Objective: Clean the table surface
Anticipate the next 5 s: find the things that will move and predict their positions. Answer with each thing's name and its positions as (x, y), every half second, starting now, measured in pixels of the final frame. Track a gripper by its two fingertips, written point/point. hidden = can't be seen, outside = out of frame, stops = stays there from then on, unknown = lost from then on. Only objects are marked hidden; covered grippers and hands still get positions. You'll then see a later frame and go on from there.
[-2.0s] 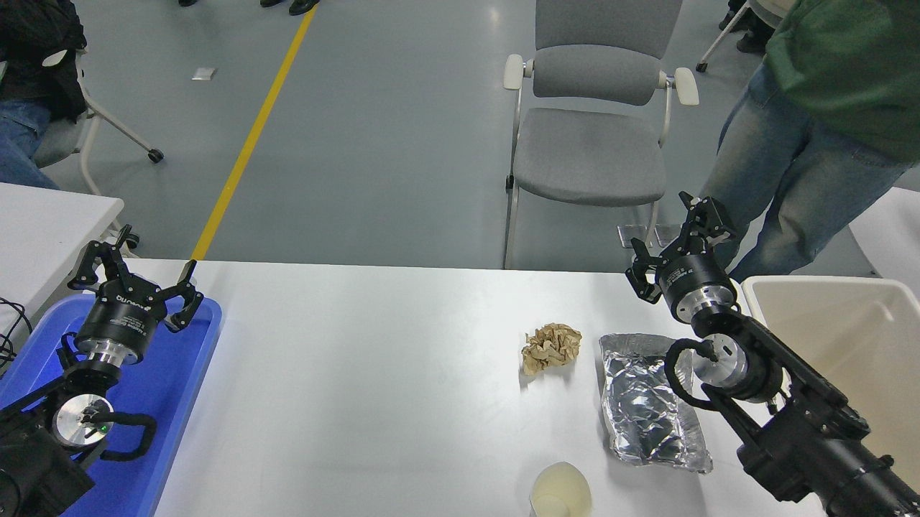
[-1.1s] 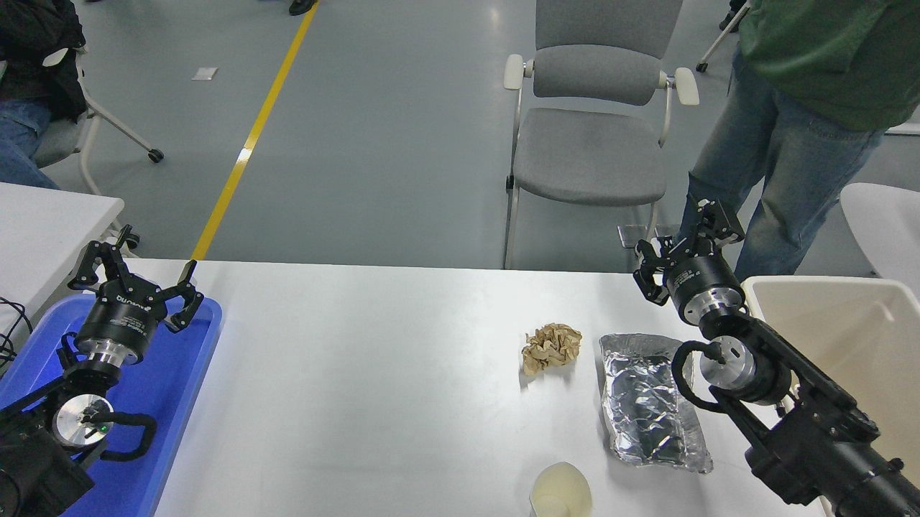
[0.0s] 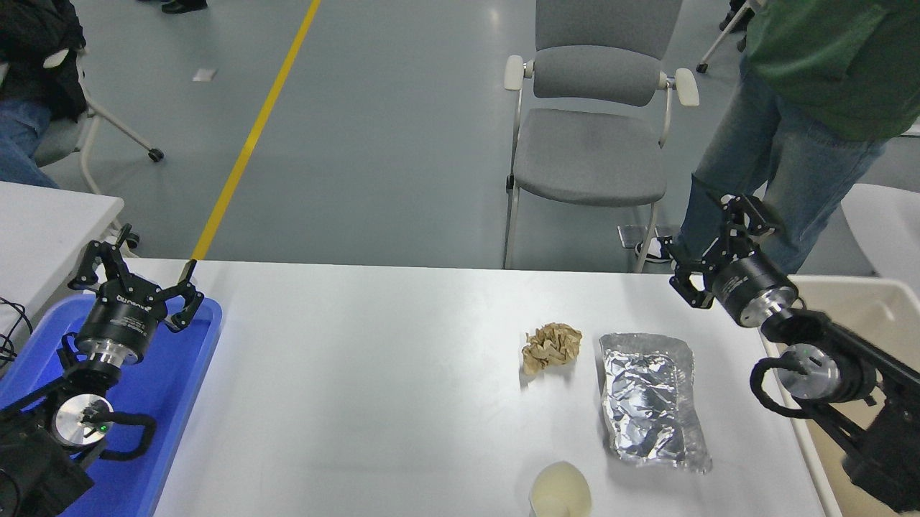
white paper cup: (561, 494) (561, 494) (561, 494) (561, 494) (561, 494) (561, 494) (561, 494) (569, 507) (620, 478) (709, 412) (856, 345)
robot's right gripper: (712, 188)/(673, 238) (704, 231)/(699, 284) (670, 402)/(708, 414) outside outside (570, 512)/(615, 510) (548, 515)/(585, 515) outside (601, 502)/(601, 502) (725, 406)/(725, 406) (867, 350)/(867, 350)

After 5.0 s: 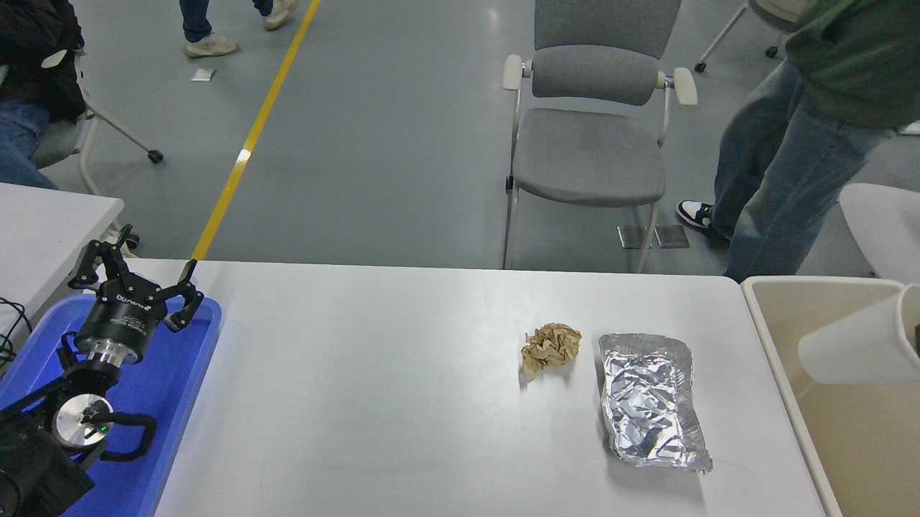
white paper cup: (865, 340) (897, 318) (910, 319) (914, 350) (884, 388) (867, 402) hidden hidden hidden hidden hidden
robot's right gripper: (872, 348)/(872, 348) outside outside outside (902, 407)/(902, 407) (836, 397)/(881, 447) (871, 368)/(901, 424) (784, 248)/(785, 304) (690, 192)/(670, 251) (605, 217)/(574, 271) (606, 234)/(572, 283)

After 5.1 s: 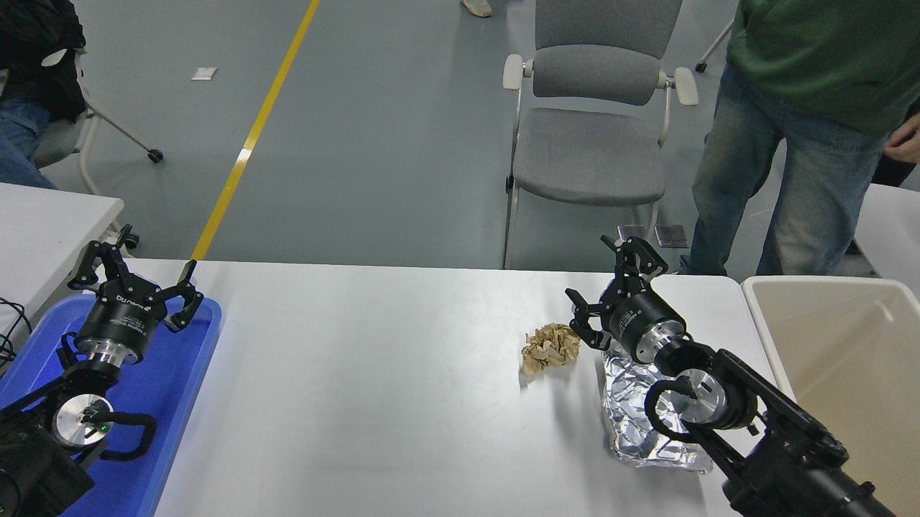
aluminum foil tray: (651, 402) (651, 402) (651, 402) (651, 402) (651, 402) (654, 402) (670, 401) (739, 359) (830, 305) (876, 272) (889, 291)
robot's right gripper: (606, 235)/(572, 283) (626, 233)/(602, 283) (633, 276)/(649, 318) (646, 368)/(691, 372) (660, 405)/(708, 395) (667, 413)/(688, 409) (689, 411)/(689, 411) (747, 373)/(747, 373) (852, 320)/(852, 320) (909, 294)/(909, 294) outside

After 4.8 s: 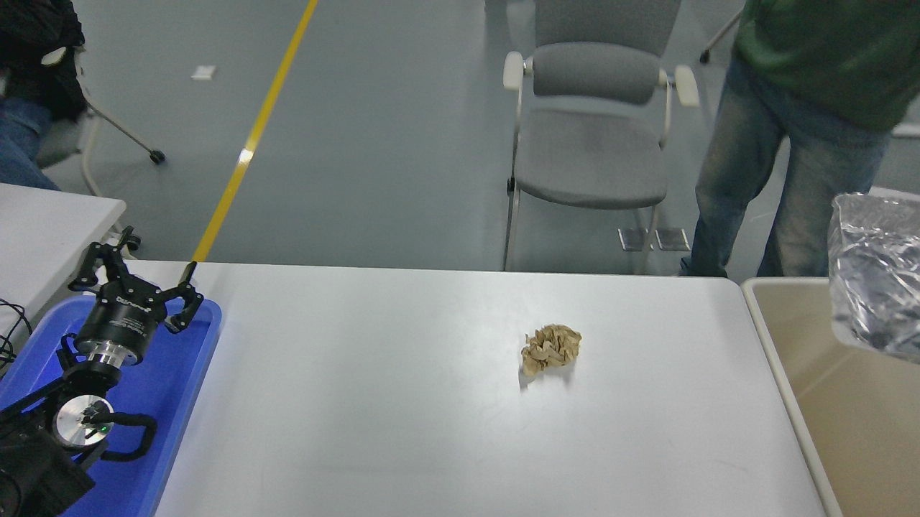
aluminum foil tray: (887, 276) (891, 317) (861, 351) (815, 400) hidden hidden hidden hidden hidden hidden hidden
robot's right gripper: (919, 303)/(919, 303) outside (883, 376)/(883, 376) (838, 385)/(890, 429) (775, 372)/(813, 417) (791, 331)/(824, 376) (747, 258)/(764, 306) (685, 218)/(670, 273) (654, 205)/(616, 252) (664, 221)/(621, 263) (620, 212)/(603, 263)

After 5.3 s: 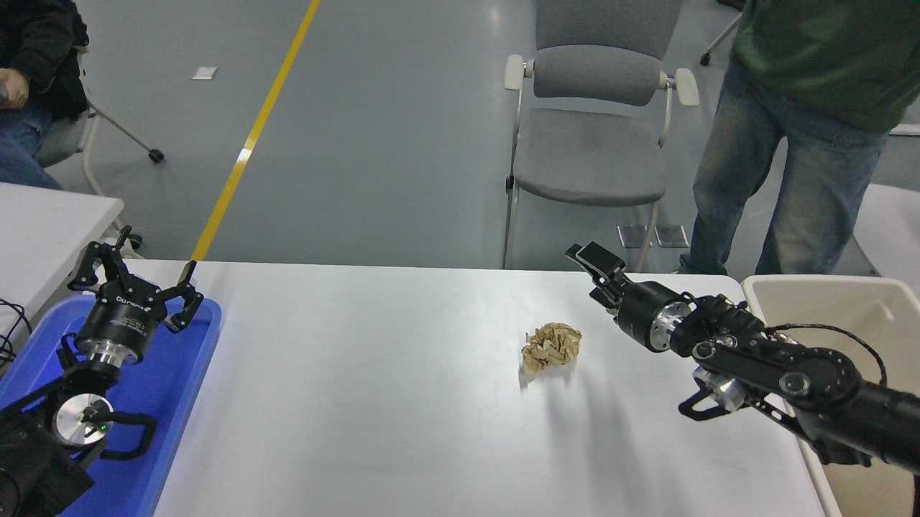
crumpled brown paper ball: (551, 349) (551, 349) (551, 349) (551, 349) (553, 350) (559, 354) (563, 349) (597, 323) (640, 292) (778, 262) (835, 246)
robot's right gripper: (570, 245)/(589, 285) (534, 301)/(577, 307) (516, 328)/(561, 317) (514, 345)/(556, 322) (534, 354)/(573, 325) (545, 361)/(569, 343) (562, 352)/(562, 352) (554, 329)/(554, 329) (645, 290)/(645, 290) (776, 259)/(776, 259) (828, 246)/(828, 246)

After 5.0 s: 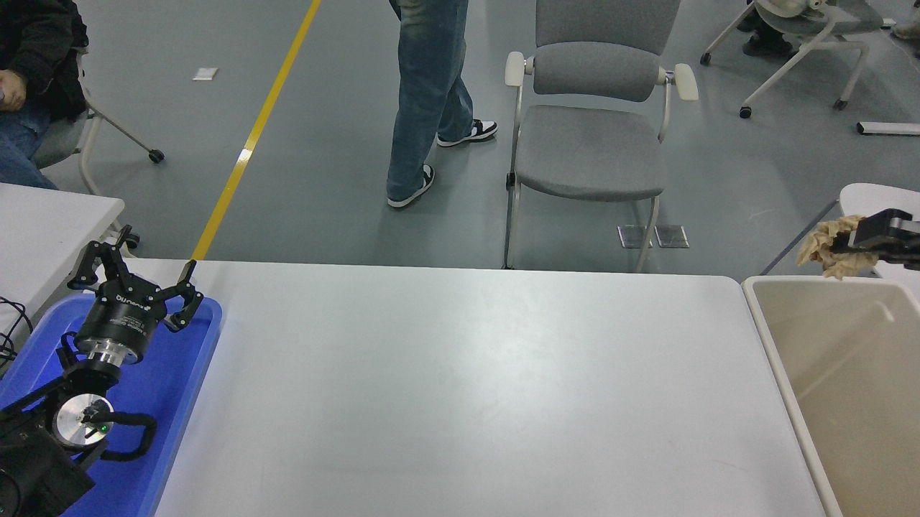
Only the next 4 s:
crumpled brown paper ball: (837, 246) (896, 267) (916, 329) (904, 376) (873, 402) (816, 429) hidden hidden hidden
robot's right gripper: (829, 246)/(829, 246) outside outside (896, 382)/(896, 382) (860, 375)/(906, 422) (875, 348)/(916, 397) (869, 278)/(872, 332) (766, 232)/(734, 281) (689, 226)/(646, 268)

